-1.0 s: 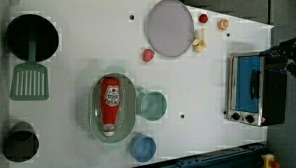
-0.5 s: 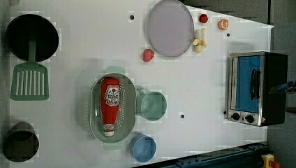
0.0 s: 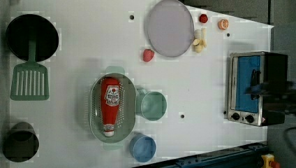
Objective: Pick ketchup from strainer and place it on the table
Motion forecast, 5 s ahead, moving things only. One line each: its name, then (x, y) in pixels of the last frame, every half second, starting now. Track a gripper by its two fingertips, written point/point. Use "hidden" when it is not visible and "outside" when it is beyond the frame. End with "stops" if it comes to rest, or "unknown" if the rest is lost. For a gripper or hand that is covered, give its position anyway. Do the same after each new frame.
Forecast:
red ketchup bottle: (110, 105) (110, 105) (110, 105) (110, 105) (110, 105) (114, 104) (120, 104) (125, 103) (152, 90) (195, 79) (239, 68)
black robot gripper: (246, 92)/(247, 90) (178, 106)/(180, 103) (134, 117)/(135, 115) (118, 115)/(119, 113) (109, 116)/(109, 116) (110, 114)/(111, 114) (114, 111)/(114, 110) (118, 108)/(117, 107) (143, 94)/(143, 93) (187, 80)/(188, 78) (232, 67)/(235, 64)

